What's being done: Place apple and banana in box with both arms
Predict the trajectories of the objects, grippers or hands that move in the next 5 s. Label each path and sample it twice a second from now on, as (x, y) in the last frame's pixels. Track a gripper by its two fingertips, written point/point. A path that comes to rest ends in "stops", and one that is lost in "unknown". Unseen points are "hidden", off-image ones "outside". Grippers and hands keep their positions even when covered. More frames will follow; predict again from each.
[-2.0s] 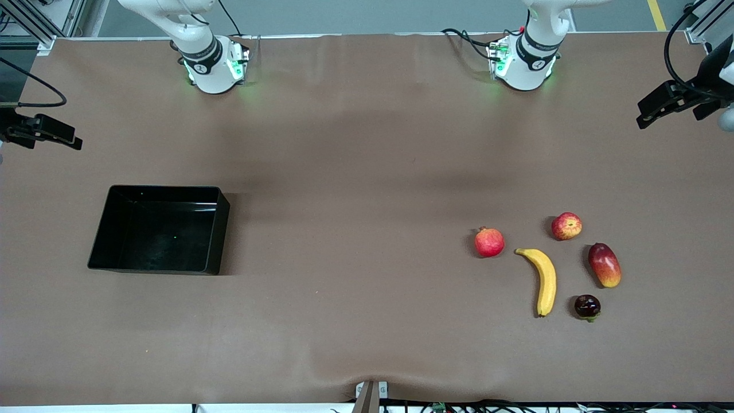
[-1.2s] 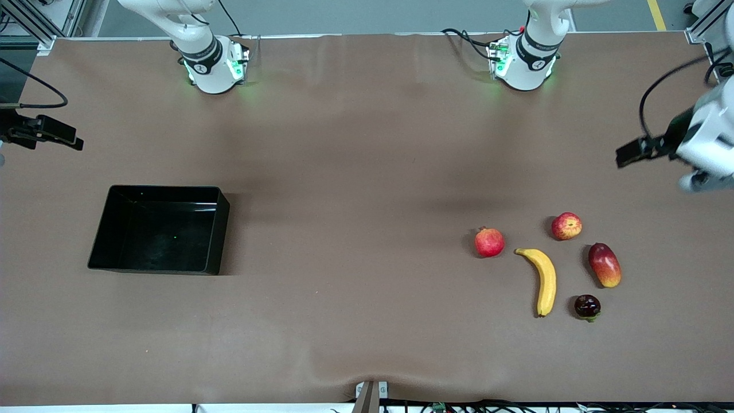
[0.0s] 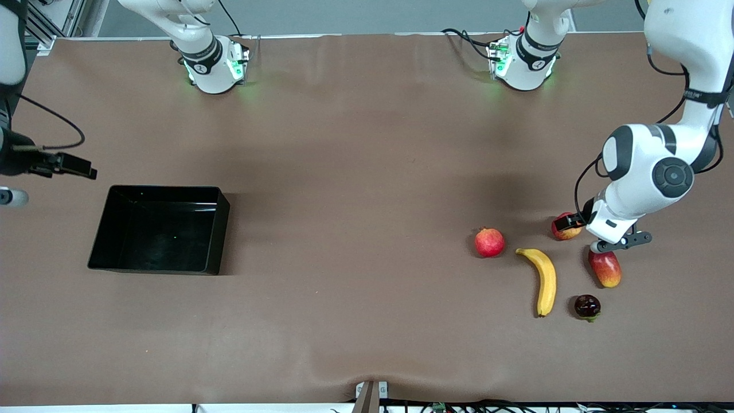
black box: (159, 229) (159, 229) (159, 229) (159, 229) (159, 229) (158, 229) (193, 225) (235, 219) (298, 213) (374, 208) (398, 213)
red-yellow apple: (567, 226) (569, 227) (572, 228) (572, 204) (582, 195) (569, 183) (560, 180) (553, 179) (546, 179) (534, 177) (502, 179)
robot's left gripper: (559, 229)/(590, 222) (555, 230)/(583, 224) (561, 232)/(584, 227) (560, 207)/(588, 203) (572, 197)/(604, 192) (556, 183)/(589, 180) (547, 183)/(580, 180) (534, 181)/(566, 176) (534, 181)/(567, 176) (524, 178)/(555, 173) (487, 181)/(517, 174)
robot's right gripper: (53, 174)/(94, 176) (59, 203)/(94, 206) (58, 230)/(92, 230) (73, 238)/(105, 237) (86, 236)/(115, 234) (101, 233)/(112, 232) (113, 235)/(114, 234) (153, 229)/(155, 229) (241, 214)/(243, 214) (320, 205)/(321, 205) (344, 204)/(349, 205)

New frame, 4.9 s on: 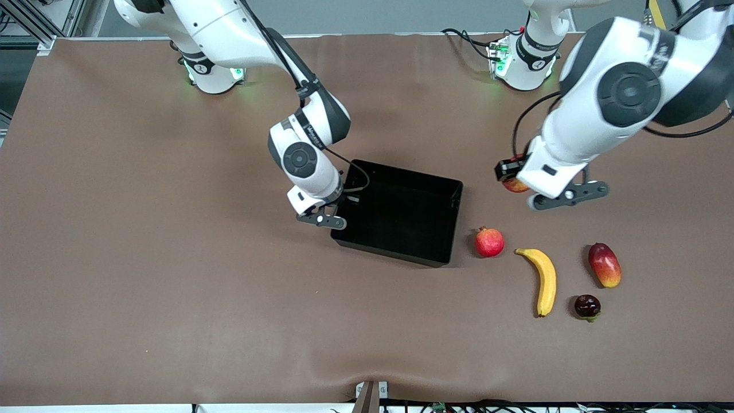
red-yellow apple: (517, 176) (464, 187) (433, 196) (431, 201) (429, 206) stops
yellow banana: (542, 280) (542, 280) (542, 280) (542, 280) (542, 280) (542, 280) (542, 280) (542, 280) (542, 280) (543, 280) (526, 271)
robot's left gripper: (503, 178)/(533, 171) (446, 188)/(473, 179) (418, 200)/(441, 190) (416, 207)/(437, 198) (417, 211)/(438, 202) (440, 227)/(471, 212) (506, 234)/(535, 215) (494, 248)/(519, 229) (523, 268)/(549, 252) (532, 270)/(553, 260) (539, 265)/(552, 260)
robot's right gripper: (343, 205)/(346, 205) (331, 208)/(352, 212) (277, 217)/(307, 224) (200, 221)/(231, 222) (149, 207)/(182, 206) (111, 178)/(149, 175) (55, 157)/(95, 157) (53, 154)/(94, 154) (56, 152)/(101, 151) (40, 148)/(86, 149) (40, 147)/(86, 148)

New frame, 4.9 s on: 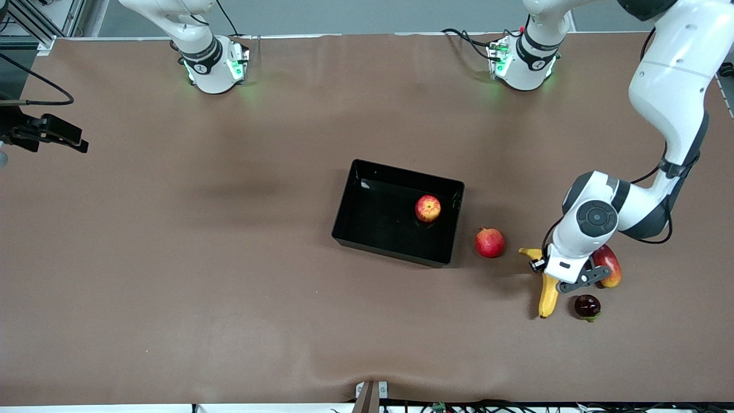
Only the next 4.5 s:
yellow banana: (545, 280) (478, 249) (411, 218) (379, 208) (375, 213) stops
robot's left gripper: (540, 269)/(553, 264) (492, 240)/(506, 234) (394, 199)/(408, 194) (377, 189)/(390, 185) (371, 203)/(385, 199) (371, 223)/(402, 212) (467, 224)/(504, 206) (563, 188)/(607, 171) (596, 157)/(645, 148) (598, 126)/(646, 121)
robot's right gripper: (40, 148)/(85, 148) (37, 142)/(83, 143) (44, 141)/(90, 141) (52, 139)/(98, 138) (56, 140)/(102, 138) (64, 139)/(110, 138) stops

